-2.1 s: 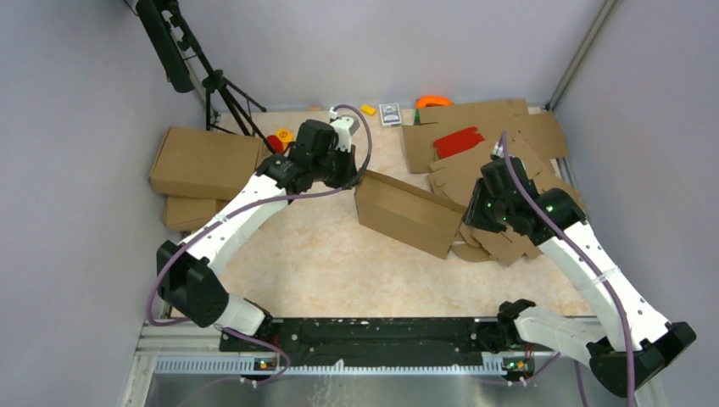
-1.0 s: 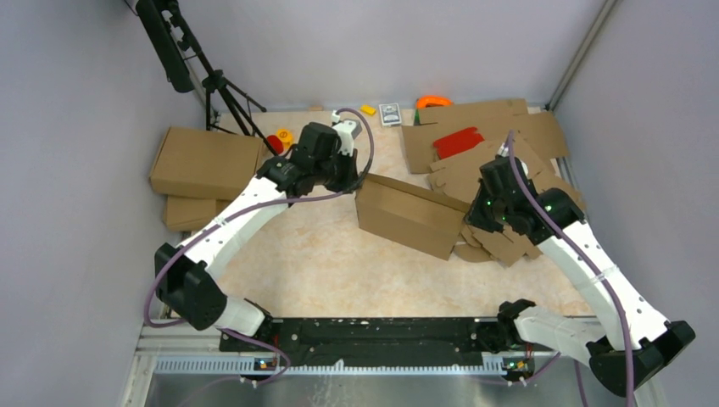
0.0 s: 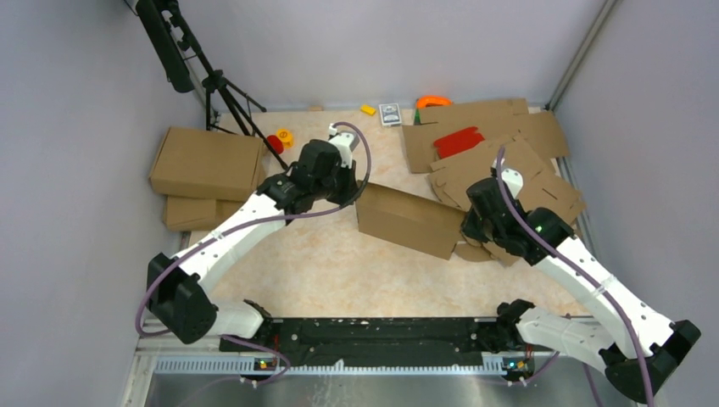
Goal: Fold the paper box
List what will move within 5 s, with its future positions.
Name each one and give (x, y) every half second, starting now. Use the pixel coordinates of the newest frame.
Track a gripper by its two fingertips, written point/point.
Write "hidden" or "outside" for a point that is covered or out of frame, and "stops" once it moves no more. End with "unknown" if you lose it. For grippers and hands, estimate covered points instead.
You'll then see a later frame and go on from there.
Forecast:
robot's left gripper: (360, 194)/(360, 194) (356, 196)/(356, 196) (355, 197)/(355, 197) (354, 197)/(354, 197) (342, 208)/(359, 213) (341, 180)/(353, 181) (353, 193)/(353, 193) (350, 195)/(350, 195) (350, 195)/(350, 195) (345, 194)/(350, 195) (349, 180)/(349, 180)
robot's right gripper: (464, 224)/(464, 224) (449, 220)/(463, 221) (441, 208)/(472, 214) (459, 210)/(464, 212) (461, 213)/(463, 214) (461, 213)/(463, 214) (459, 213)/(462, 214) (454, 214)/(468, 218) (459, 221)/(462, 221) (464, 212)/(467, 212) (463, 200)/(463, 200)

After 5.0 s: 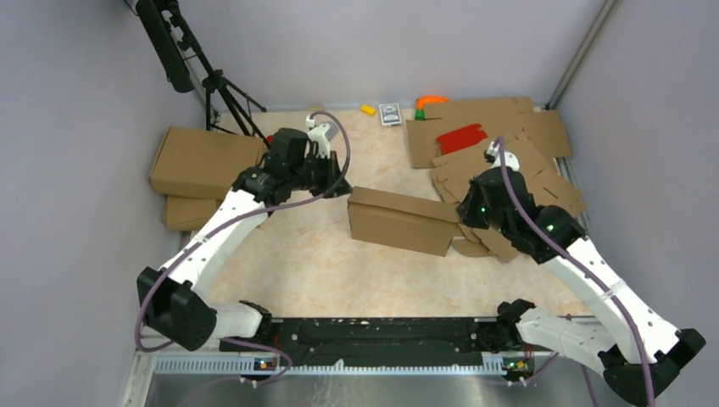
brown cardboard box: (402, 220) (401, 220) (401, 220) (400, 222) (400, 223) (400, 222) (400, 221) (400, 219) (387, 207) (354, 174) (356, 221)
robot's left gripper: (351, 189)/(351, 189) (351, 193)/(351, 193) (353, 200)/(353, 200) (371, 187)/(371, 187) (382, 202)/(382, 202) (386, 200)/(386, 200) (346, 181)/(358, 183) (344, 197)/(357, 197) (342, 197)/(348, 197) (297, 177)/(313, 178) (291, 242)/(316, 236)
robot's right gripper: (459, 208)/(459, 208) (456, 211)/(456, 211) (456, 216)/(456, 216) (430, 199)/(430, 199) (417, 207)/(417, 207) (413, 200)/(413, 200) (435, 197)/(456, 198) (442, 217)/(466, 224) (436, 214)/(443, 216) (400, 172)/(408, 170) (413, 243)/(436, 240)

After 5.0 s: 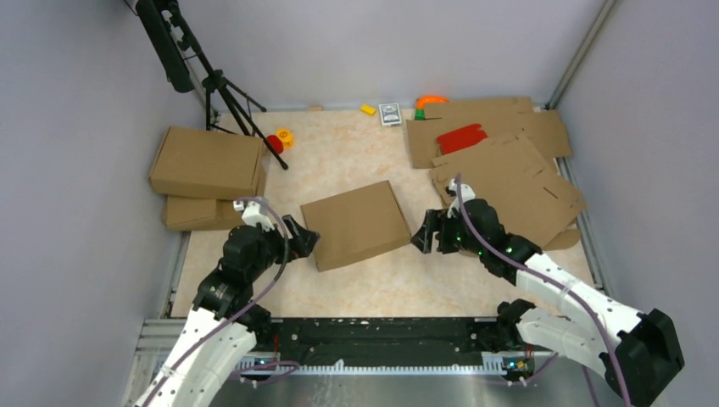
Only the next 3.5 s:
brown cardboard box: (356, 225) (356, 225) (356, 207) stops
robot's left gripper: (293, 240)/(317, 235) (361, 263)/(373, 267) (347, 245)/(356, 247) (301, 213)/(331, 212) (246, 216)/(277, 209) (248, 200)/(277, 195) (242, 197)/(271, 192) (250, 194)/(279, 192)
robot's right gripper: (413, 239)/(434, 236) (421, 228)/(443, 229) (436, 227)/(459, 228) (461, 207)/(486, 212) (489, 203)/(517, 210) (490, 207)/(514, 211) (488, 192)/(520, 197) (487, 192)/(519, 197)

